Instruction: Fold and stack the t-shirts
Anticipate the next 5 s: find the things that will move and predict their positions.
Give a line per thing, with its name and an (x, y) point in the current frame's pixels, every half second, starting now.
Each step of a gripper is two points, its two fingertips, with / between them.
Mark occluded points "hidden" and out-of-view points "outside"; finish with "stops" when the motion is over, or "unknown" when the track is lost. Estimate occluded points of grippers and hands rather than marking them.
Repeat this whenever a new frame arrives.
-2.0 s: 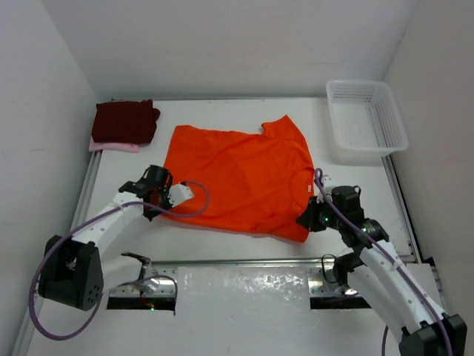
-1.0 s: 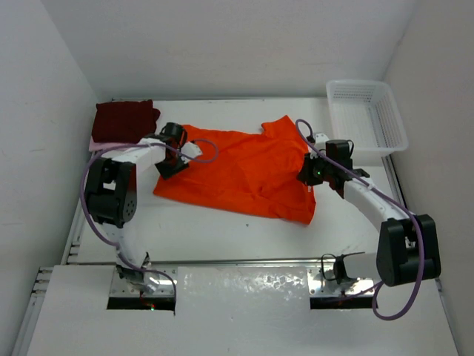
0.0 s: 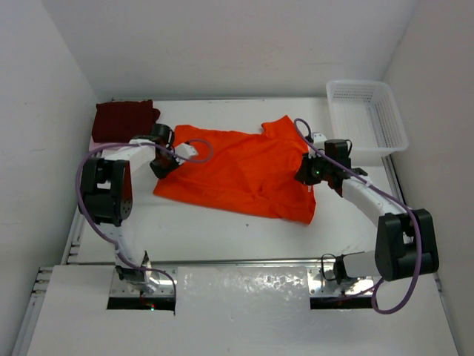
orange t-shirt: (241, 171) (240, 168) (239, 167) (239, 167) (239, 165) (240, 172) (235, 193) stops
robot's left gripper: (165, 177)/(165, 178) (159, 167)/(160, 168) (156, 164)/(164, 169) (145, 178)/(160, 183) (155, 183)/(166, 186) (158, 191)/(159, 192) (132, 228)/(153, 237) (136, 138)/(141, 139) (154, 158)/(164, 160) (161, 158)/(169, 158) (167, 158)/(168, 158)
robot's right gripper: (295, 176)/(296, 176) (300, 163)/(301, 163) (298, 160)/(303, 159) (301, 177)/(323, 178) (294, 207)/(307, 212) (307, 213)/(307, 213) (304, 221)/(321, 232) (298, 120)/(304, 120) (273, 138)/(284, 139) (267, 136)/(272, 136) (273, 142)/(273, 142)

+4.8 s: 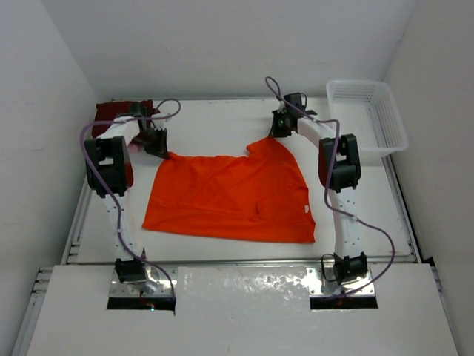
orange t-shirt: (234, 195) (233, 198) (230, 203) (227, 208) (227, 210) stops
robot's left gripper: (169, 158)/(170, 158) (156, 159)/(157, 159) (153, 194)/(154, 194) (149, 178)/(150, 179) (138, 186)/(149, 192) (226, 158)/(232, 170) (261, 194)/(266, 206) (260, 209)/(261, 212) (259, 205)/(259, 206) (255, 209)/(256, 210) (251, 214)/(252, 222)
robot's right gripper: (270, 137)/(271, 137) (283, 162)/(283, 162) (296, 197)/(296, 197) (298, 196)/(298, 196) (293, 214)/(301, 215) (291, 215)/(300, 215) (289, 218)/(295, 219) (290, 217)/(292, 218) (291, 212)/(292, 212) (290, 222)/(290, 222) (283, 222)/(287, 222)

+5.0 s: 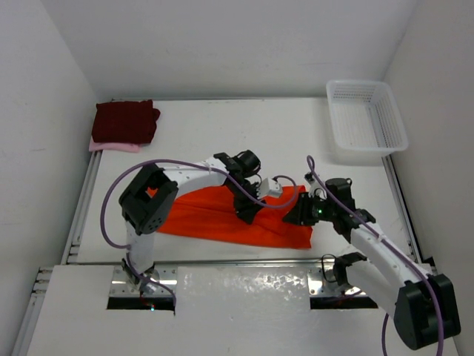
orange t-shirt: (227, 212) (227, 212) (227, 212) (233, 209) stops
robot's left gripper: (251, 216)/(252, 224) (241, 233)/(237, 243) (227, 192)/(228, 204) (156, 165)/(168, 169) (149, 176)/(164, 177) (163, 184)/(164, 184) (150, 189)/(152, 189) (139, 173)/(152, 176) (159, 208)/(165, 212) (156, 204)/(165, 209) (140, 164)/(157, 170)
robot's right gripper: (283, 218)/(285, 218) (279, 212)/(280, 212) (269, 232)/(270, 232) (276, 214)/(281, 212) (293, 181)/(305, 183) (300, 186)/(301, 187) (298, 172)/(301, 173) (298, 165)/(310, 166) (263, 196)/(265, 195) (263, 195)/(267, 194) (299, 205)/(314, 207)

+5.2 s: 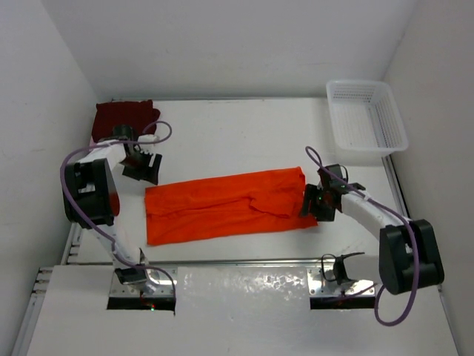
orange t-shirt: (231, 205) (222, 198) (215, 182) (218, 175) (222, 168) (225, 170) (228, 172) (231, 174) (238, 180) (243, 186) (243, 184)
robot's left gripper: (142, 179)/(158, 183) (136, 187)/(152, 190) (127, 183)/(144, 186) (150, 182)/(163, 188) (147, 172)/(160, 179) (144, 174)/(159, 181) (142, 175)/(158, 182) (160, 173)/(173, 183) (214, 201)/(210, 220) (213, 243)/(198, 254) (216, 247)/(215, 248)
robot's right gripper: (300, 215)/(315, 219) (297, 199)/(299, 199) (281, 147)/(282, 147) (276, 108)/(295, 113) (259, 146)/(275, 148) (230, 226)/(241, 228) (217, 226)/(219, 227) (240, 233)/(241, 233) (266, 243)/(271, 245) (265, 246)/(274, 247) (269, 251)/(269, 251)

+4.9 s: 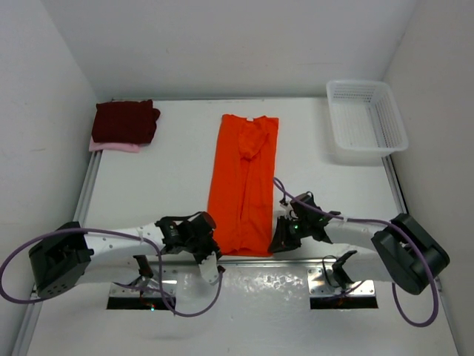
orange t-shirt: (243, 186) (244, 177) (245, 161) (244, 158) (245, 156) stops
robot's left gripper: (217, 246)/(214, 248) (228, 220)/(227, 222) (227, 165)/(227, 166) (224, 158)/(224, 159) (217, 137)/(222, 150) (218, 158)/(218, 169) (225, 162)/(227, 166) (207, 144)/(211, 148) (223, 167)/(224, 177) (220, 188)/(219, 200) (220, 187)/(220, 188)
robot's right gripper: (269, 251)/(270, 251) (266, 223)/(266, 224) (271, 170)/(271, 170) (270, 160)/(271, 160) (277, 149)/(284, 153) (271, 153)/(272, 153) (266, 162)/(266, 162) (269, 159)/(269, 159) (287, 149)/(298, 153) (275, 188)/(286, 193) (269, 191)/(269, 191)

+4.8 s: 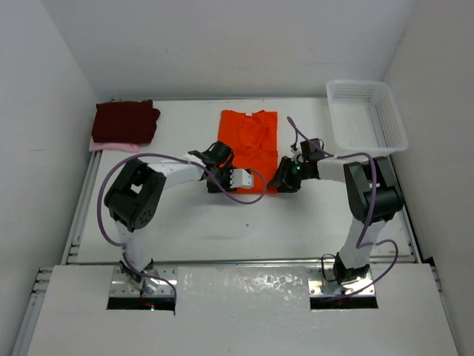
orange t-shirt: (247, 153) (247, 154) (244, 174) (240, 194) (238, 191) (241, 180) (244, 172) (242, 170) (237, 164) (231, 158) (228, 155)
robot's left gripper: (220, 184)/(220, 192) (217, 188)/(217, 189) (210, 228)/(210, 230) (211, 217)/(211, 218) (209, 173)/(209, 174) (217, 156)/(217, 157) (222, 142)/(227, 148) (219, 115)/(223, 118) (232, 155)/(234, 157) (216, 136)/(226, 138) (192, 106)/(204, 109)
robot's right gripper: (268, 187)/(275, 191) (269, 193)/(269, 193) (273, 231)/(273, 231) (271, 220)/(272, 220) (267, 187)/(268, 187) (270, 171)/(270, 171) (281, 160)/(285, 163) (279, 144)/(280, 144) (272, 162)/(272, 162) (280, 152)/(281, 153) (253, 154)/(268, 158)

